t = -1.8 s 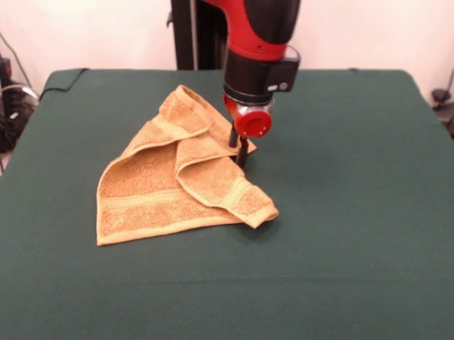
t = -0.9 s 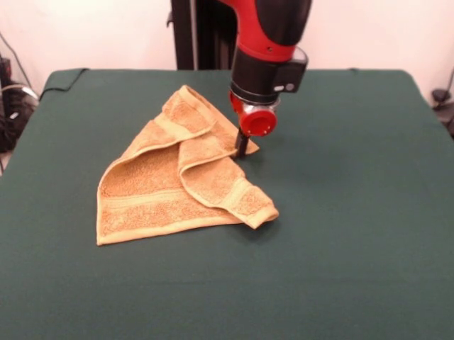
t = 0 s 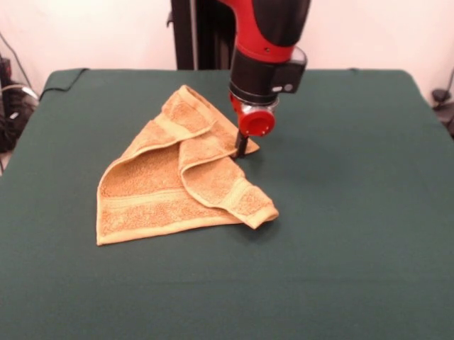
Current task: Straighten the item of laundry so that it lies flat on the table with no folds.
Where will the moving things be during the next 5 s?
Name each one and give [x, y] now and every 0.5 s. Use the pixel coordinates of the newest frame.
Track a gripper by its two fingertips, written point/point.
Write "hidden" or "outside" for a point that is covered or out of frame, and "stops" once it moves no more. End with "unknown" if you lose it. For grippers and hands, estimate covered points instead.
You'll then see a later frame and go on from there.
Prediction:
orange towel: [184, 174] [184, 174] [184, 174] [184, 174] [188, 175] [197, 180] [204, 183] [210, 186] [219, 189] [229, 192] [241, 196]
gripper: [240, 153]/[240, 153] [240, 154]/[240, 154] [240, 155]/[240, 155] [240, 155]/[240, 155] [240, 155]/[240, 155] [260, 163]/[260, 163] [293, 177]/[293, 177] [299, 181]/[299, 181] [327, 188]/[327, 188] [347, 182]/[347, 182] [365, 156]/[365, 156]

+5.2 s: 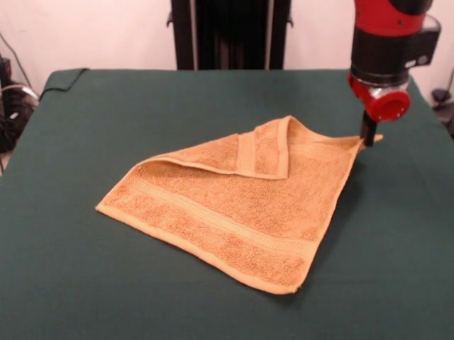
gripper: [368, 142]/[368, 142] [371, 129]/[371, 129] [384, 137]/[373, 122] [387, 136]/[375, 121] [333, 139]/[323, 124] [249, 131]/[243, 115] [214, 132]/[209, 116] [202, 140]/[198, 124] [210, 141]/[205, 125] [219, 120]/[214, 104] [222, 83]/[217, 66]

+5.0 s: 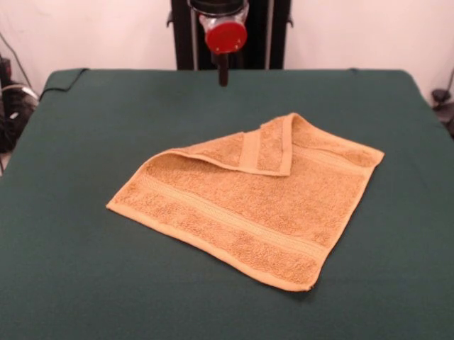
gripper: [220, 83]/[215, 67] [213, 96]/[208, 80] [220, 117]/[215, 101] [233, 126]/[228, 110] [244, 139]/[240, 124] [244, 157]/[240, 140] [243, 181]/[240, 165] [242, 195]/[239, 178] [246, 187]/[243, 170] [262, 162]/[256, 147] [263, 159]/[257, 144]

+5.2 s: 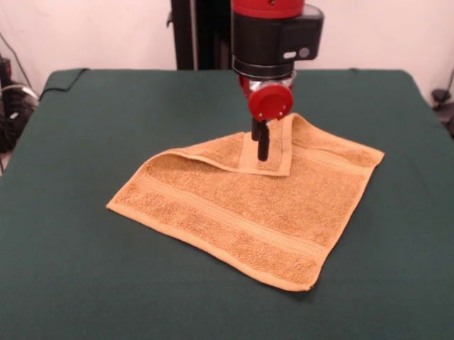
gripper: [262, 158]/[257, 143] [264, 153]/[260, 138] [262, 152]/[258, 137] [256, 157]/[253, 143] [243, 165]/[240, 151] [241, 171]/[239, 157] [242, 172]/[240, 158] [245, 172]/[242, 158] [245, 173]/[242, 158] [244, 170]/[242, 160] [245, 165]/[245, 165]

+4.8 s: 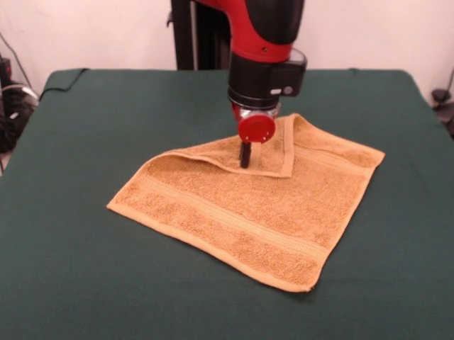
gripper: [244, 165]/[244, 165] [245, 166]/[245, 166] [244, 164]/[244, 164] [251, 146]/[251, 146] [255, 133]/[255, 133] [243, 142]/[243, 142] [252, 161]/[249, 150] [261, 164]/[257, 149] [262, 166]/[258, 151] [267, 179]/[263, 164] [267, 180]/[263, 166]

